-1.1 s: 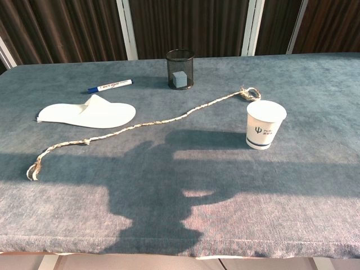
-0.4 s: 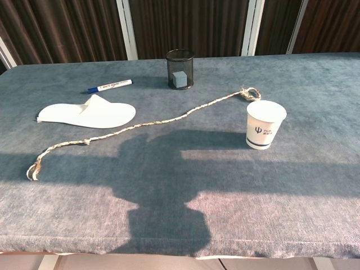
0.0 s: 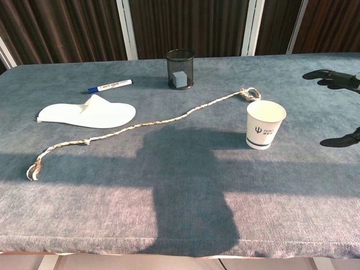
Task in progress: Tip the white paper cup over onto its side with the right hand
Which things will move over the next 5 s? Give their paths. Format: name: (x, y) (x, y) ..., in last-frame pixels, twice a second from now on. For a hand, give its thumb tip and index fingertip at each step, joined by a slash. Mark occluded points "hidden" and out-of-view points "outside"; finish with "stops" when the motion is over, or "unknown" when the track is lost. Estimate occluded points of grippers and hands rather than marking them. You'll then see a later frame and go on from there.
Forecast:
white paper cup: (264, 124) (264, 124) (264, 124) (266, 119) (279, 114) (299, 136) (298, 143) (298, 143) (296, 141) (294, 134) (292, 125)
right robot hand: (321, 143)/(303, 77) (286, 137)/(277, 78) (263, 137)/(255, 93) (262, 128)/(260, 98) (279, 129)/(266, 100) (306, 151)/(276, 124) (312, 163)/(270, 112) (324, 159)/(289, 105) (318, 156)/(291, 118) (308, 144)/(289, 119) (305, 129)/(285, 109)

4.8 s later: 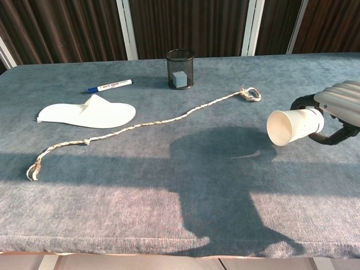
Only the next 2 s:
white paper cup: (295, 125) (287, 123) (276, 134) (283, 143) (289, 148)
right robot hand: (308, 134)/(292, 113) (301, 120)/(275, 103) (287, 127)/(261, 125) (290, 127)/(247, 117) (307, 128)/(258, 74)

